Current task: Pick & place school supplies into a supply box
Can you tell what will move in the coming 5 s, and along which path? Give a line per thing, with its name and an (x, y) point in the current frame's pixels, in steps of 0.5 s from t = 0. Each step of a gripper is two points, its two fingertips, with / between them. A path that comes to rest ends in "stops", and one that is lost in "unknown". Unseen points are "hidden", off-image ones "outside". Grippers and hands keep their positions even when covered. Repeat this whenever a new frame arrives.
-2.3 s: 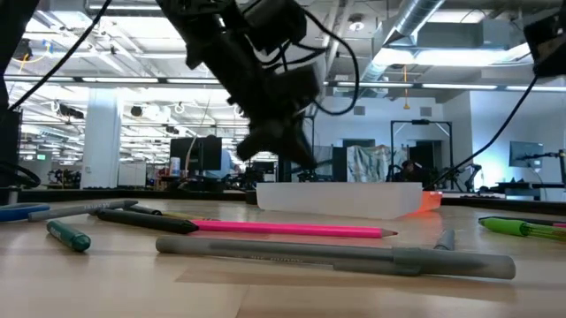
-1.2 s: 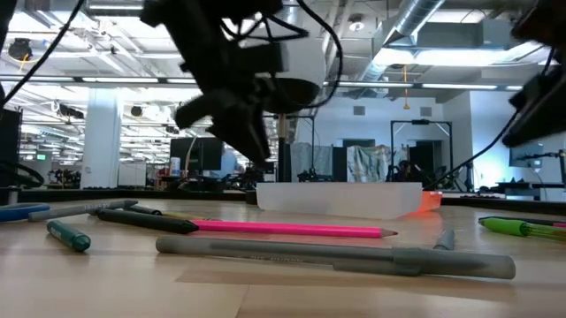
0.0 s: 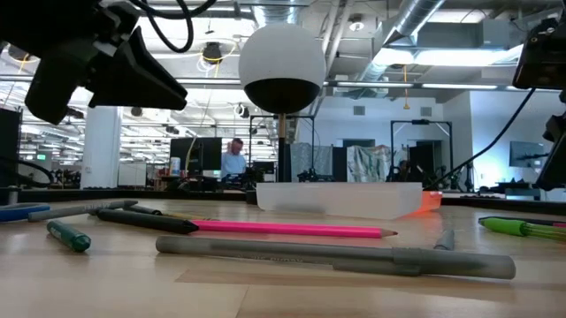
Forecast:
black pen: (547, 222) (547, 222) (547, 222) (547, 222) (547, 222) (547, 222) (527, 207) (463, 153) (370, 132) (336, 167) hidden
robot's left gripper: (186, 96)/(185, 104) (186, 96)/(186, 104) (186, 95)/(186, 104) (186, 96)/(186, 104) (186, 96)/(186, 104) (186, 96)/(186, 104) (186, 96)/(185, 105) (185, 99)/(184, 108) (189, 107)/(188, 116) stops
robot's right gripper: (551, 183)/(545, 188) (549, 222)/(544, 221) outside outside outside outside (558, 228)/(556, 228) (464, 151)/(463, 151) (351, 128)/(351, 128) (340, 176)/(340, 175) (338, 180)/(340, 178)

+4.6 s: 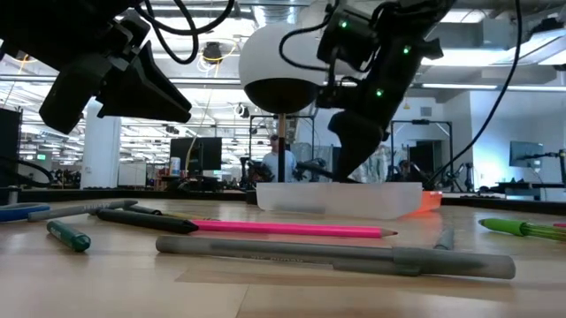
yellow pencil: (179, 216) (179, 216) (179, 216) (179, 216) (179, 216) (184, 216) (199, 214) (209, 212) stops
robot's left gripper: (189, 108)/(188, 117) (188, 109)/(187, 118) (178, 129)/(174, 138) (197, 160)/(185, 165) (202, 182)/(188, 186) (199, 215)/(184, 220) (207, 221)/(196, 227) (196, 226)/(187, 231) (186, 222)/(181, 225) (182, 222)/(181, 223) (186, 218)/(185, 219)
robot's right gripper: (338, 180)/(339, 179) (337, 180)/(341, 177) (363, 117)/(364, 113) (420, 80)/(411, 79) (510, 27)/(484, 35) outside outside (550, 15)/(518, 21) outside/(533, 3) stops

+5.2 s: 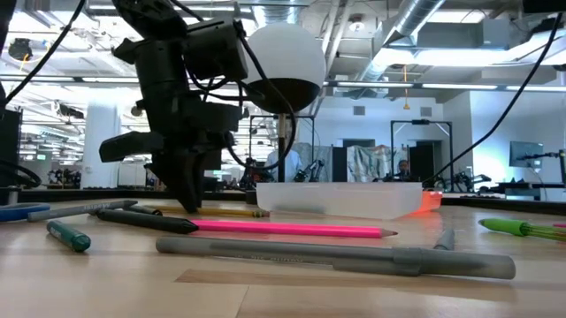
yellow pencil: (204, 211) (243, 180) (304, 135) hidden hidden hidden hidden hidden hidden hidden hidden
robot's left gripper: (189, 211)/(188, 211) (225, 184)/(225, 184) (302, 133)/(302, 133) (322, 157)/(322, 158) (320, 176)/(320, 179) (321, 172)/(320, 176) (285, 145)/(281, 147) (233, 130)/(231, 131) (198, 129)/(197, 129) (189, 138)/(186, 138) (188, 139)/(186, 140)
robot's right gripper: outside/(533, 3) outside/(533, 5) outside/(533, 5) outside/(533, 9) outside/(531, 19) (525, 41)/(502, 45) (476, 95)/(470, 97) (508, 115)/(504, 120) (543, 155)/(549, 159) outside outside

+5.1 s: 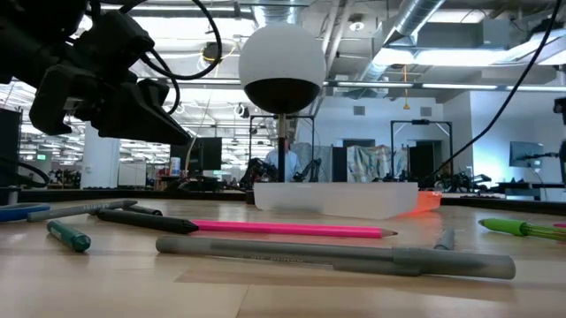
orange mechanical pencil: hidden hidden (555, 222) (554, 223) (552, 225) (550, 225) (548, 225) (549, 211) (515, 183) (434, 145) (386, 150)
robot's right gripper: outside outside outside outside outside outside outside outside outside (406, 148)/(406, 148) (355, 152)/(355, 152)

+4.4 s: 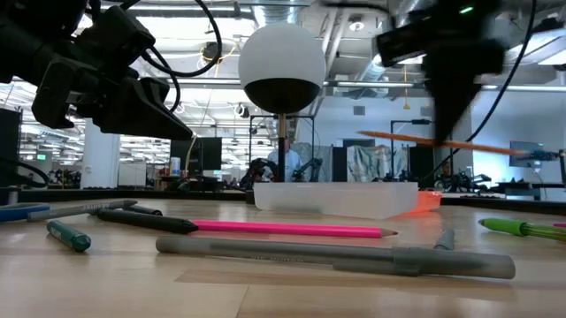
orange mechanical pencil: (444, 144) (396, 149) (347, 154) hidden hidden hidden hidden hidden hidden hidden hidden
blue scissors: (18, 212) (18, 212) (18, 212) (18, 212) (18, 212) (18, 212) (18, 212) (18, 213) (18, 214) (26, 214) (39, 210)
robot's left gripper: (190, 134)/(188, 135) (189, 137)/(187, 137) (189, 138)/(187, 138) (189, 139)/(187, 140) (176, 159)/(174, 160) (162, 164)/(159, 164) (110, 159)/(107, 158) (23, 171)/(24, 170) outside (26, 204)/(29, 204) (88, 197)/(89, 198)
robot's right gripper: (436, 145)/(436, 145) (361, 153)/(361, 153) (333, 151)/(333, 151) (331, 162)/(333, 163) (333, 129)/(335, 129) (402, 95)/(401, 93) (425, 110)/(422, 107) (461, 128)/(454, 127) (478, 122)/(469, 122) stops

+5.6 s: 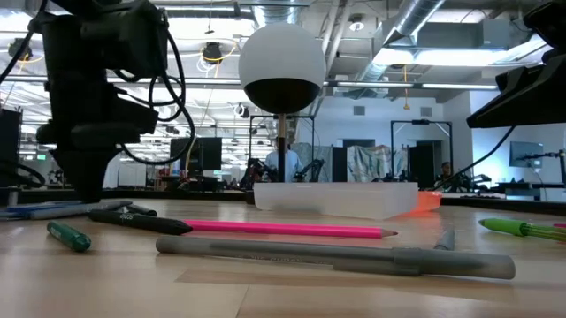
blue scissors: (39, 210) (38, 211) (37, 211) (37, 211) (52, 209) (88, 206) (125, 207) (128, 208) (127, 208) stops
gray crayon: (81, 209) (82, 210) (83, 210) (85, 210) (79, 210) (58, 210) (52, 212) (48, 214) stops
gray marker with black end: (139, 210) (139, 210) (139, 210) (139, 210) (139, 210) (139, 210) (157, 211) (177, 213) stops
robot's left gripper: (90, 203)/(92, 204) (112, 184)/(114, 184) (57, 180)/(57, 180) (48, 206)/(48, 206) (58, 203)/(58, 203) (88, 199)/(88, 199) (125, 202)/(125, 202) (130, 192)/(130, 192) (140, 188)/(139, 191) (140, 200)/(138, 204) (136, 208)/(132, 211)
robot's right gripper: (478, 124)/(469, 124) (477, 126)/(469, 127) (477, 127)/(469, 127) (478, 127)/(469, 128) (478, 127)/(469, 128) (478, 127)/(469, 128) (478, 127)/(469, 128) (478, 127)/(469, 128) (475, 138)/(467, 138) (470, 152)/(464, 151) (472, 151)/(466, 150)

